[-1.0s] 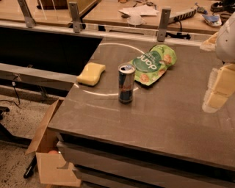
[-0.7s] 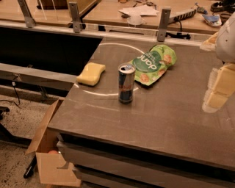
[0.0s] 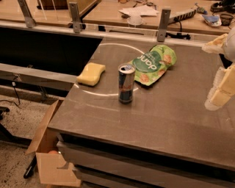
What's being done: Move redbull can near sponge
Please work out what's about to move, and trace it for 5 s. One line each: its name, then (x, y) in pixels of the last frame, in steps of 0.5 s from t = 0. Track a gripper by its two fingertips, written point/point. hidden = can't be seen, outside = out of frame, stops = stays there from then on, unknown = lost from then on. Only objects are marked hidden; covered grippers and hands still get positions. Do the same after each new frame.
Red Bull can: (126, 83) (126, 83) (126, 83) (126, 83) (126, 83) (126, 83) (126, 83) (126, 84) (125, 84) (123, 69) (118, 61)
robot gripper: (209, 108)/(203, 48) (196, 109)/(196, 54) (173, 107)/(181, 56) (169, 105)/(179, 55) (154, 104)/(169, 54) (132, 108)/(147, 60) (121, 109)/(136, 65) (117, 104)/(130, 69) (113, 92)/(120, 80) (111, 73)/(119, 63) (106, 63)/(114, 55)

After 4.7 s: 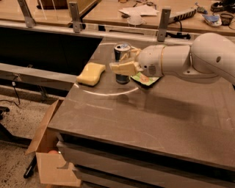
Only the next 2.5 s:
Red Bull can: (122, 63) (115, 59) (110, 60) (106, 62) (103, 63) (105, 65)
robot gripper: (111, 66)/(119, 57) (104, 61)/(112, 54) (99, 61)/(107, 54) (95, 63)/(103, 56) (91, 65)/(100, 57) (87, 75)/(108, 49)

